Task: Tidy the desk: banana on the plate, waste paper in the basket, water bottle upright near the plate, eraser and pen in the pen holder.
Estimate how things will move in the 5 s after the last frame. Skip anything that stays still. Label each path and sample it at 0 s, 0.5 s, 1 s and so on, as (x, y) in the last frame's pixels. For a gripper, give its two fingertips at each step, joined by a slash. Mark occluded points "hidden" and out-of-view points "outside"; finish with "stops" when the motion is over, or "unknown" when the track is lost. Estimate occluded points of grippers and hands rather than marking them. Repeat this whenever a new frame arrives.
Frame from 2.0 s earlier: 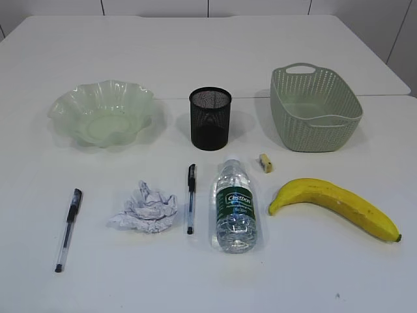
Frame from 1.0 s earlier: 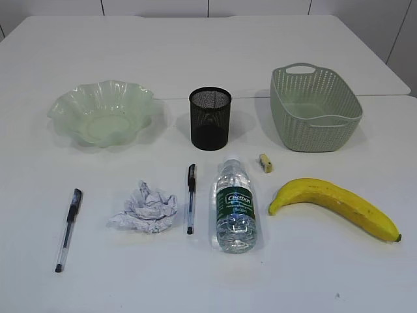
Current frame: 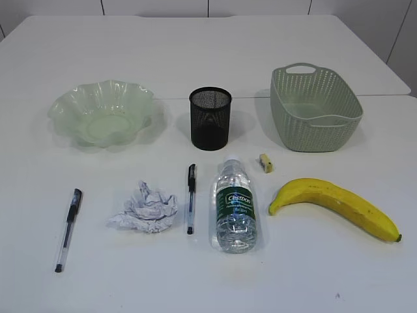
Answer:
robot's right gripper: outside outside outside outside outside (378, 186)/(399, 173) (370, 209)/(389, 195) (363, 226)/(381, 212) (360, 222)/(376, 209) (361, 220)/(373, 210) (359, 219)/(370, 212)

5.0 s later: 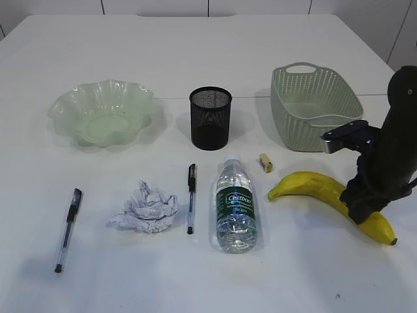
yellow banana: (335, 200) (332, 176) (352, 143) (305, 129) (257, 115) (230, 107) (228, 106) (227, 106) (227, 106) (226, 101) (221, 88)
robot's left gripper: outside outside outside outside outside outside outside outside outside (28, 64)/(57, 55) (115, 67)/(141, 50)
robot's right gripper: (358, 220)/(369, 212) (353, 201)/(366, 196) (375, 171)/(390, 166) (363, 141)/(379, 139) (286, 154)/(300, 147) (261, 153)/(276, 146) (261, 154)/(276, 147) (258, 153)/(274, 147) (258, 153)/(274, 147) (257, 149)/(273, 143) (244, 136)/(261, 133)

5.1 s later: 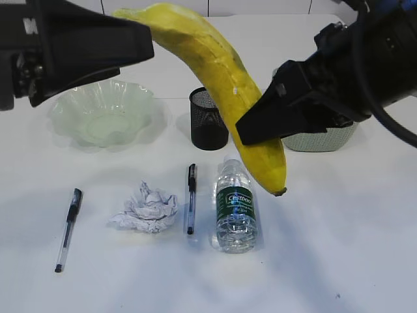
yellow banana: (220, 86) (208, 84) (197, 82) (191, 91) (183, 91) (179, 87) (155, 80) (123, 73) (59, 67) (87, 48) (106, 57)
robot's left gripper: (117, 57)/(142, 36) (147, 70)/(173, 55) (150, 51)/(177, 44) (146, 45)/(175, 39) (152, 44)/(169, 40) (151, 42)/(165, 39) (138, 41)/(154, 40) (93, 32)/(109, 31) (13, 28)/(29, 24) (54, 14)/(67, 9) (87, 31)/(98, 28)
robot's right gripper: (243, 136)/(259, 132) (229, 131)/(246, 130) (212, 139)/(228, 139) (204, 147)/(220, 146) (203, 150)/(219, 149) (202, 149)/(219, 147) (198, 143)/(220, 142) (199, 145)/(221, 142) (201, 147)/(223, 144) (201, 149)/(224, 146) (202, 151)/(224, 147)

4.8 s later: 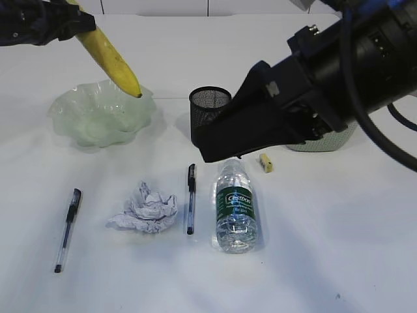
yellow banana: (104, 51) (109, 67) (103, 87) (103, 90) (102, 98) (107, 103) stops
robot's left gripper: (78, 23)/(89, 19) (87, 45)/(97, 42) (85, 68)/(95, 65) (84, 71)/(96, 67) (81, 72)/(98, 67) (76, 58)/(94, 52) (67, 26)/(86, 22) (41, 61)/(62, 60) outside/(16, 68) outside outside
robot's right gripper: (202, 151)/(224, 147) (202, 151)/(224, 148) (202, 151)/(224, 148) (202, 151)/(224, 148) (208, 156)/(230, 151) (312, 177)/(337, 163) (346, 156)/(373, 147) (350, 155)/(376, 145) (354, 156)/(381, 146) (386, 193)/(414, 181) outside

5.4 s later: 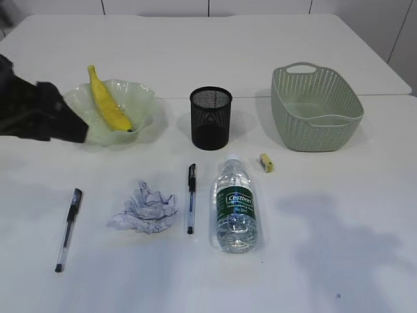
crumpled white paper: (147, 211) (147, 211) (147, 211) (148, 212) (151, 213) (154, 209) (167, 210) (172, 210) stops
robot's left gripper: (52, 131)/(80, 130) (100, 165)/(126, 167) (121, 172)/(147, 173) (130, 193)/(156, 192) (138, 203)/(164, 202) (147, 201)/(156, 201) (152, 203)/(152, 203) (158, 194)/(159, 194) (159, 166)/(185, 161) (163, 183)/(184, 178) (169, 190)/(177, 189)

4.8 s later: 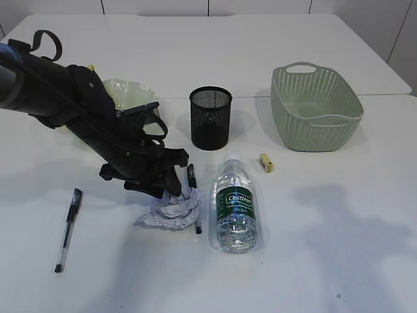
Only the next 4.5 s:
crumpled white paper: (171, 209) (171, 210) (167, 197) (160, 162) (153, 111) (167, 102) (184, 102) (185, 100) (186, 98) (187, 96)
robot's left gripper: (166, 191)/(180, 188) (173, 190)/(173, 189) (170, 175)/(170, 175) (165, 142)/(165, 142) (149, 77)/(149, 76) (176, 65)/(176, 65) (181, 67)/(181, 66) (181, 67)/(181, 66) (181, 64)/(182, 64) (184, 59)/(184, 59)
robot's right gripper: outside outside outside outside outside (375, 200)/(400, 195) (303, 111)/(320, 113) (248, 102)/(276, 101) (204, 125)/(238, 119) (188, 110)/(225, 109)

